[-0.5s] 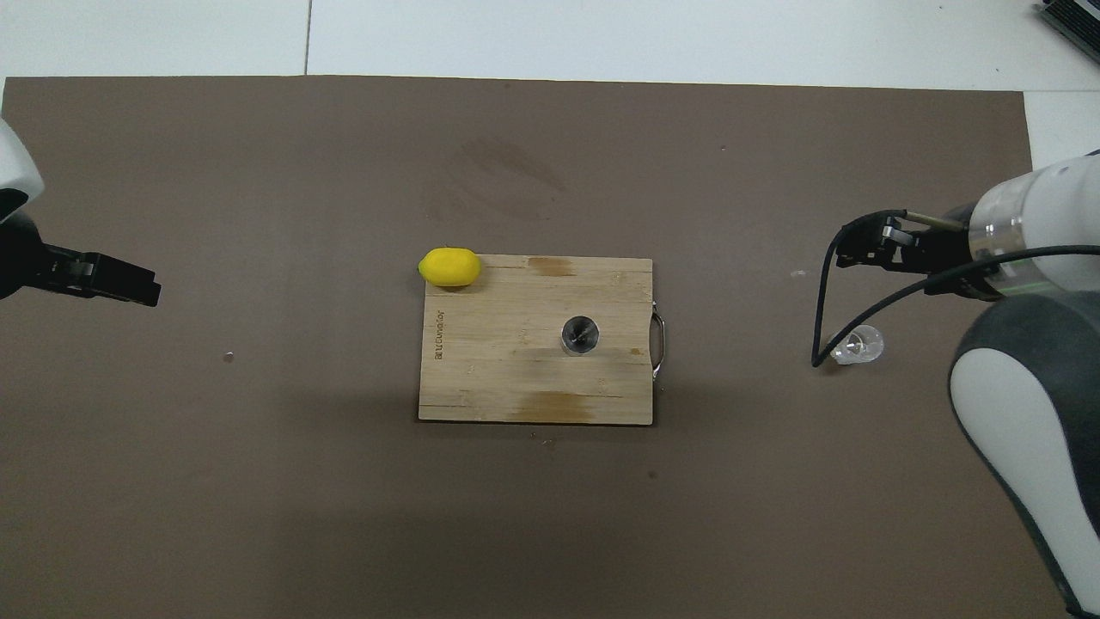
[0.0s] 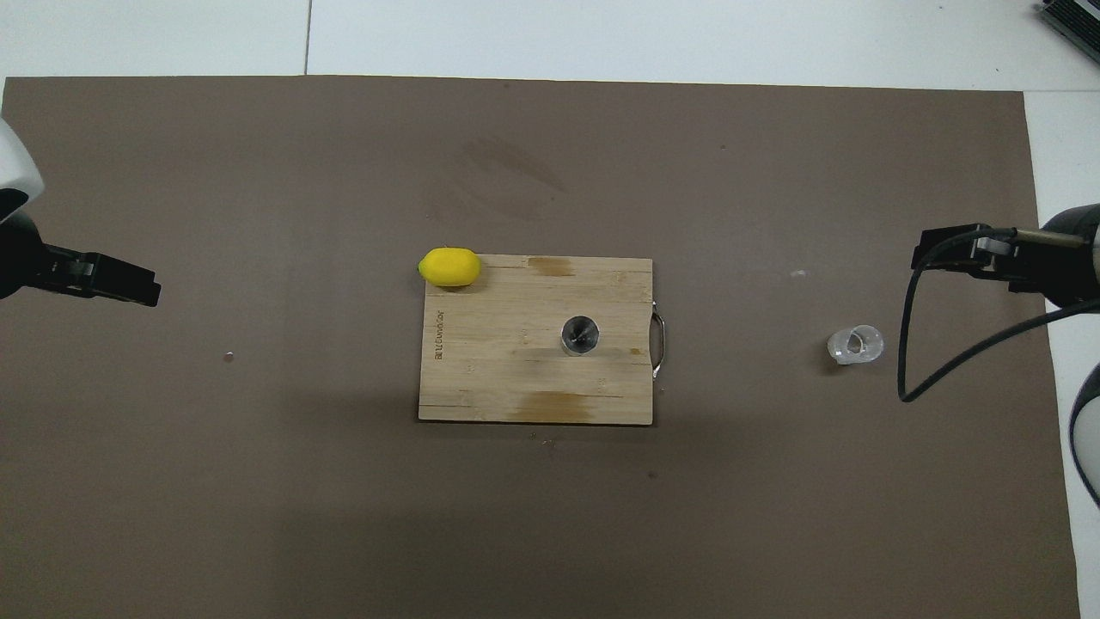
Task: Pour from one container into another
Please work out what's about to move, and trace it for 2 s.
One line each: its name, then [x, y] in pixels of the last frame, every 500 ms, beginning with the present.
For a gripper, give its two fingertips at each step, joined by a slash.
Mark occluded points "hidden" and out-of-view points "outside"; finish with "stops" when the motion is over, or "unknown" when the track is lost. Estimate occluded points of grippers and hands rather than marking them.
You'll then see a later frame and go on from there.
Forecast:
robot's right gripper: [1012, 280]/[920, 259] [1014, 280]/[921, 260] [1006, 302]/[914, 289] [997, 312]/[903, 302] [992, 311]/[901, 299]

